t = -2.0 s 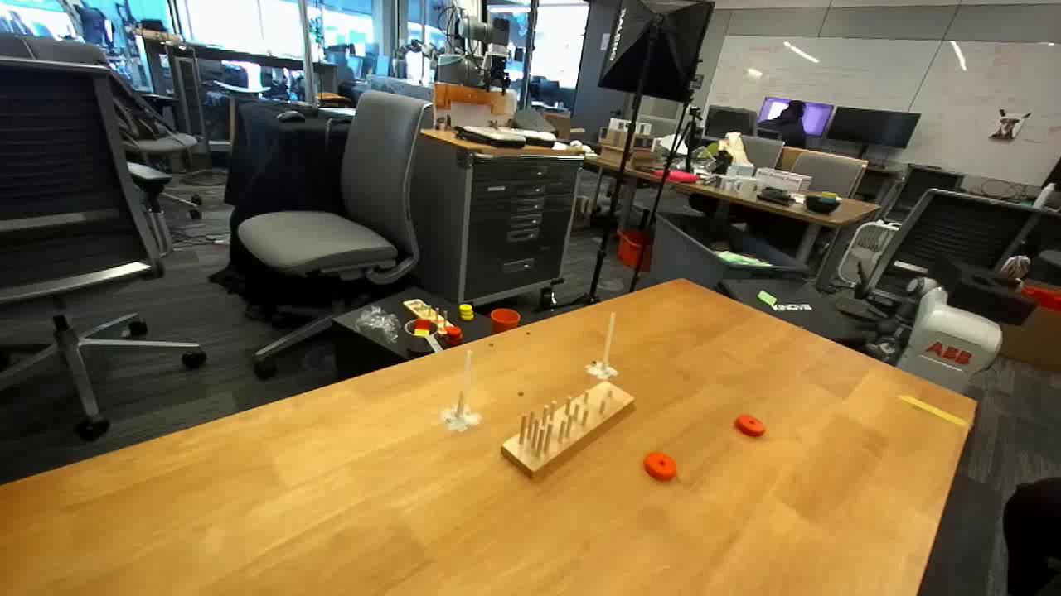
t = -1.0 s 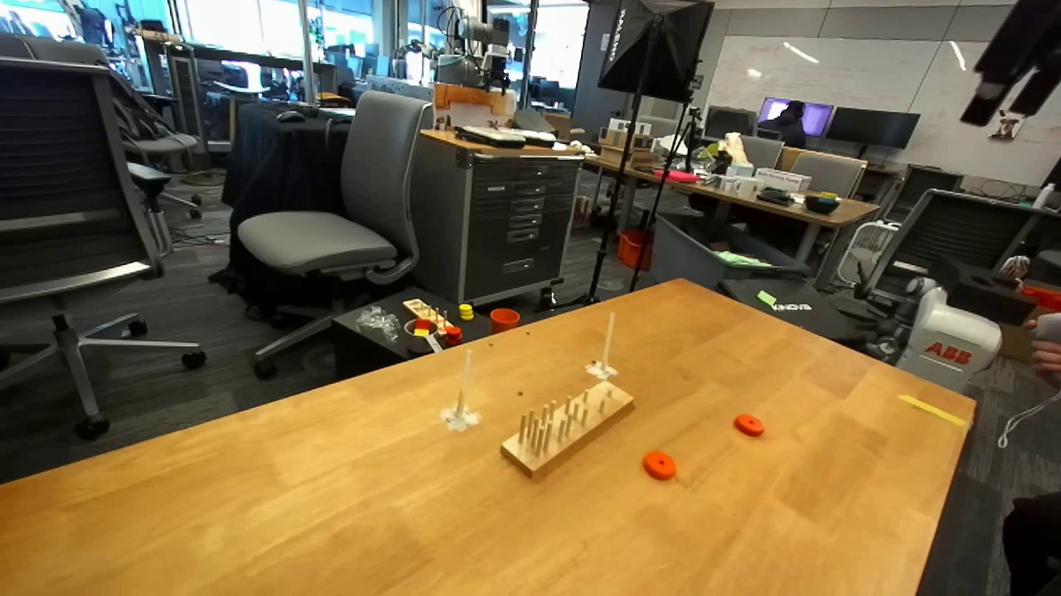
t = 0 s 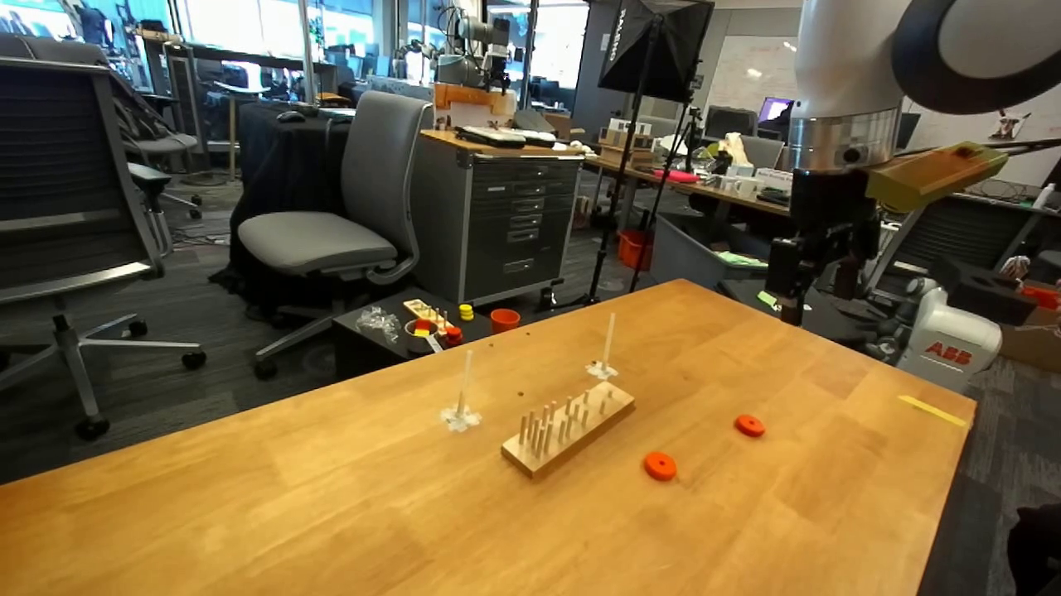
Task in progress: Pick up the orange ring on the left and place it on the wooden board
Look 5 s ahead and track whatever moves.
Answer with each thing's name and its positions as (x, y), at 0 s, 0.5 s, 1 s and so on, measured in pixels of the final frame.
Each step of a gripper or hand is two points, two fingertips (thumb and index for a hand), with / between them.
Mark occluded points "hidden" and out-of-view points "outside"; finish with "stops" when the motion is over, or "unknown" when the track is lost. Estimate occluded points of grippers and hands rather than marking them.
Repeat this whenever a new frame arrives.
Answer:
orange ring: (660, 465) (660, 465) (660, 465) (660, 465) (660, 465) (661, 465) (664, 465) (675, 477) stops
operator's hand: outside outside (1041, 341)/(1006, 336) (1048, 344)/(1019, 348) (1055, 348)/(1031, 360) (1058, 350)/(1037, 366) (1059, 352)/(1037, 369) (1059, 353)/(1039, 369) outside outside outside
gripper: (842, 298)/(793, 322) (807, 368)/(753, 393) (744, 452)/(688, 484) (695, 449)/(639, 479) (684, 456)/(627, 485) (685, 455)/(626, 479) (685, 463)/(630, 475) (673, 467)/(650, 470) (680, 468)/(641, 474) (693, 469)/(629, 480) (701, 480)/(635, 495)

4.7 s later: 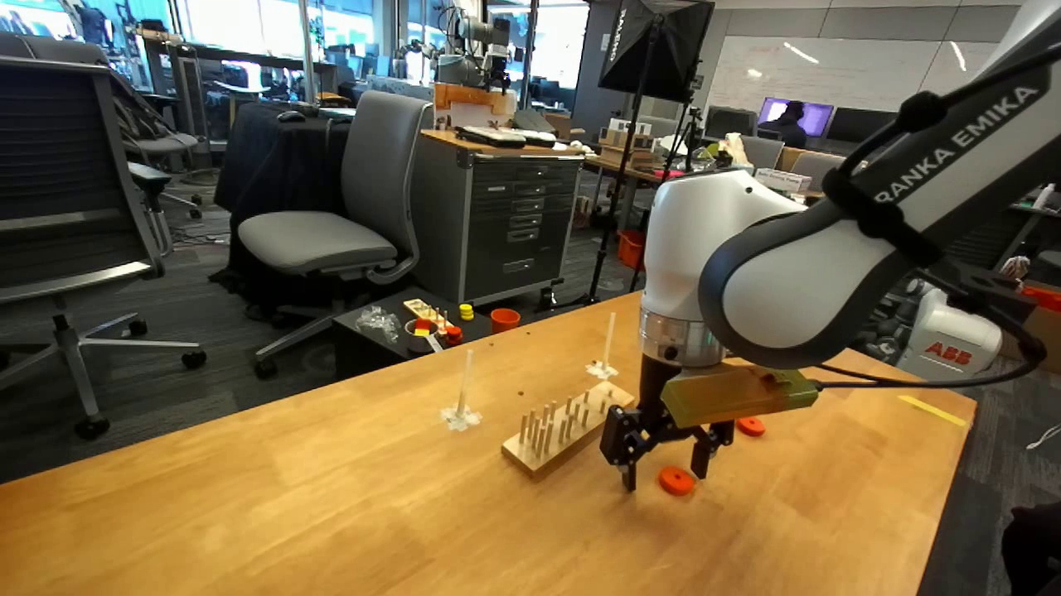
orange ring: (676, 480) (676, 480) (676, 480) (676, 480) (676, 480) (676, 480) (680, 479) (686, 476) (686, 467) (675, 441) (653, 409)
operator's hand: outside outside outside (1059, 354)/(1049, 369) (1059, 355)/(1045, 372) (1059, 358)/(1043, 375) (1059, 357)/(1042, 375) (1059, 352)/(1040, 369) (1052, 333)/(1027, 344) (1029, 317)/(997, 326) (994, 311)/(961, 322)
gripper: (695, 475)/(630, 488) (704, 481)/(638, 496) (705, 478)/(640, 494) (706, 475)/(642, 492) (708, 470)/(644, 486) (706, 471)/(644, 485) (697, 475)/(665, 480) (696, 471)/(666, 476) (696, 468)/(667, 473) (683, 439)/(655, 444) (662, 403)/(635, 409)

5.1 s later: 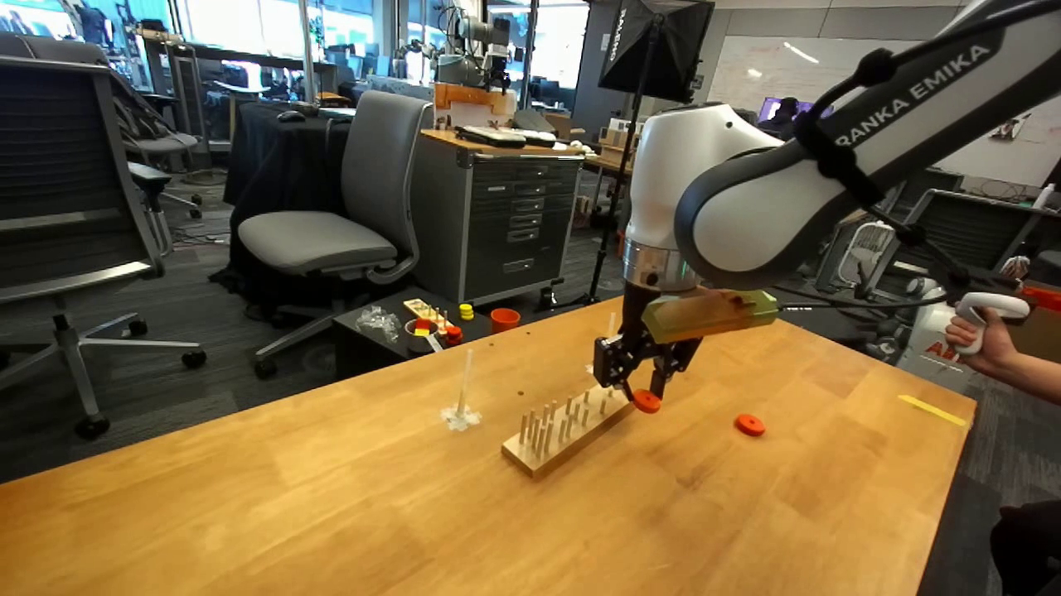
orange ring: (647, 401) (622, 397) (597, 394) (597, 396) (597, 397) (596, 401) (594, 405) stops
wooden peg board: (569, 427) (567, 428) (565, 429) (564, 430) (564, 432) (562, 436) (560, 441) (558, 444) stops
operator's hand: (985, 310)/(952, 321) (982, 310)/(942, 334) (980, 311)/(932, 348) (995, 312)/(952, 339) (1010, 313)/(971, 331) (1020, 300)/(982, 317) (1030, 287)/(993, 304) (1037, 276)/(1000, 292) (1043, 266)/(1004, 277) (1047, 262)/(1008, 272) (1051, 252)/(1018, 261)
gripper: (654, 398)/(628, 403) (623, 391)/(597, 397) (605, 389)/(579, 395) (605, 390)/(579, 396) (605, 392)/(578, 399) (603, 398)/(576, 405) (601, 401)/(574, 408) (602, 403)/(574, 411) stops

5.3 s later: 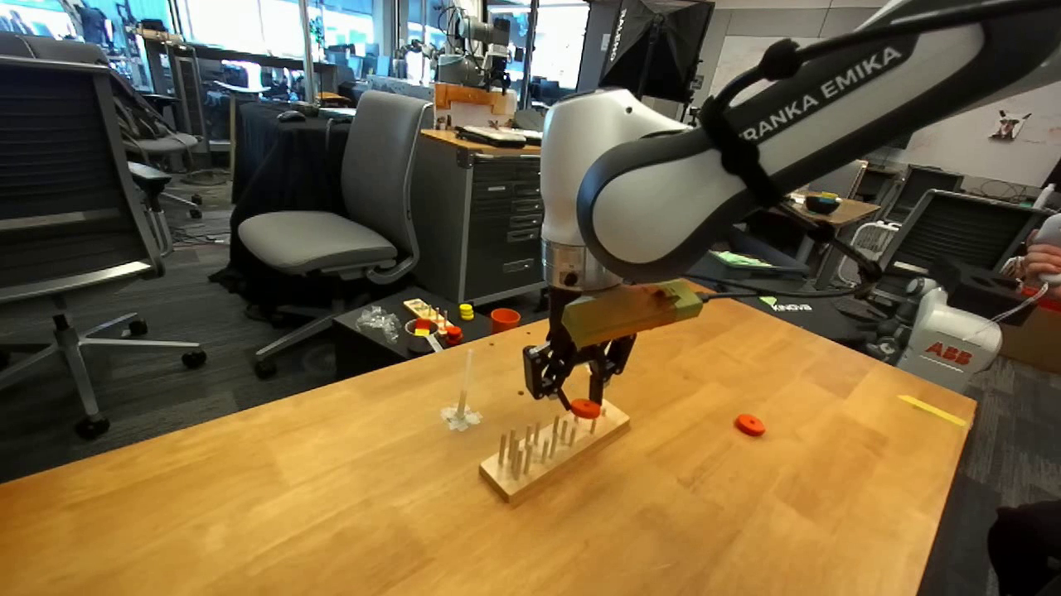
orange ring: (585, 407) (588, 348) (605, 357) (617, 374) (618, 378) (629, 380) (651, 386) (639, 385) (627, 384) (618, 384) (614, 385)
operator's hand: (1054, 242)/(1026, 250) (1054, 247)/(1023, 265) (1053, 270)/(1018, 287) (1042, 288)/(1004, 301) (1025, 311)/(987, 323) (1007, 321)/(971, 331) (1004, 319)/(967, 329) (1009, 314)/(971, 325) (1015, 309)/(976, 322) (1024, 303)/(983, 314) (1037, 295)/(993, 303)
gripper: (594, 403)/(566, 412) (596, 342)/(565, 350) (614, 352)/(584, 361) (626, 368)/(596, 378) (625, 371)/(595, 381) (636, 374)/(607, 384) (661, 383)/(635, 392) (642, 386)/(616, 396) (630, 380)/(603, 390) stops

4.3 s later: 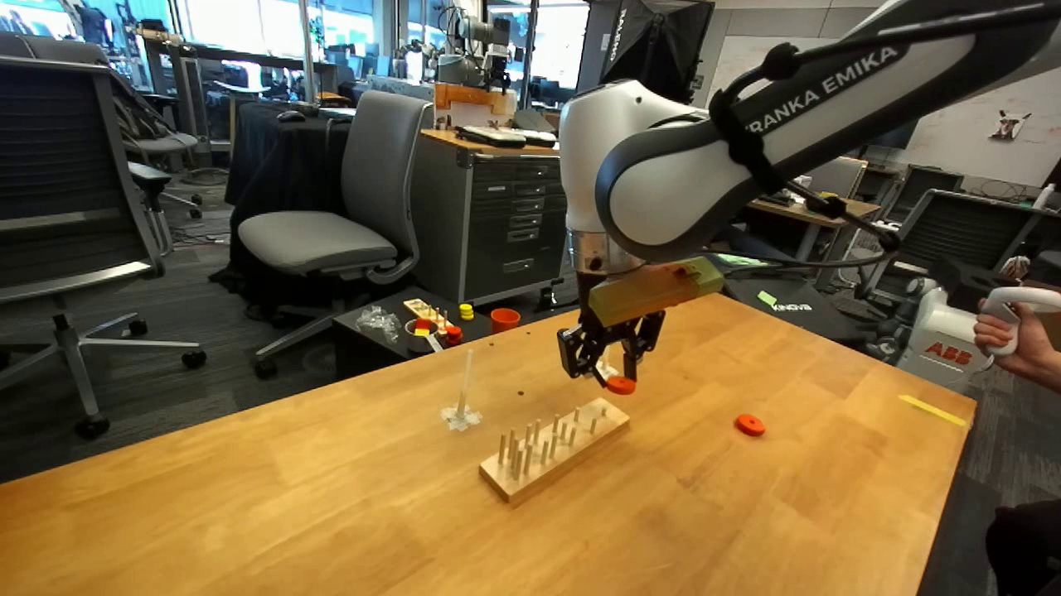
orange ring: (620, 384) (616, 385) (612, 385) (603, 391) (591, 395) (576, 392) (564, 389) (606, 394) (665, 408) (663, 407) (648, 402)
operator's hand: (1018, 306)/(978, 320) (1031, 299)/(988, 308) (1044, 291)/(999, 297) (1052, 285)/(1005, 290) (1054, 281)/(1006, 286) outside outside outside (1059, 298)/(1031, 310) (1046, 299)/(1009, 300) outside
gripper: (629, 380)/(603, 389) (626, 380)/(600, 390) (621, 380)/(596, 391) (611, 384)/(587, 396) (600, 390)/(577, 404) (590, 387)/(568, 401) (552, 373)/(526, 389) (608, 380)/(581, 401) (677, 399)/(653, 420) (670, 404)/(645, 422) (650, 376)/(625, 391)

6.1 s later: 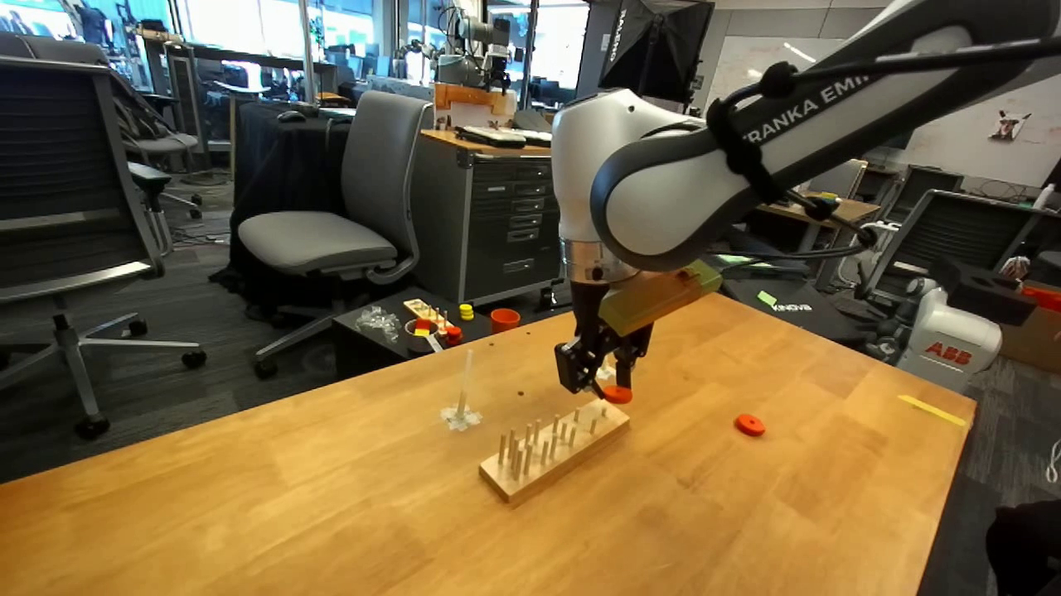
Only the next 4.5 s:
orange ring: (617, 394) (604, 424) (591, 454) (587, 445) (592, 428) (595, 424) (602, 421) (613, 417) (618, 426) (614, 453)
operator's hand: outside outside outside (1057, 276)/(1017, 288) (1047, 286)/(1007, 296) (1035, 288)/(997, 299) (1025, 288)/(987, 300) (1011, 290)/(973, 304) (1000, 293)/(963, 305) (998, 292)/(962, 305)
gripper: (623, 387)/(600, 400) (610, 433)/(585, 450) (594, 471)/(566, 493) (593, 432)/(565, 450) (598, 417)/(570, 433) (602, 415)/(573, 429) (608, 412)/(578, 425) (625, 410)/(595, 420) stops

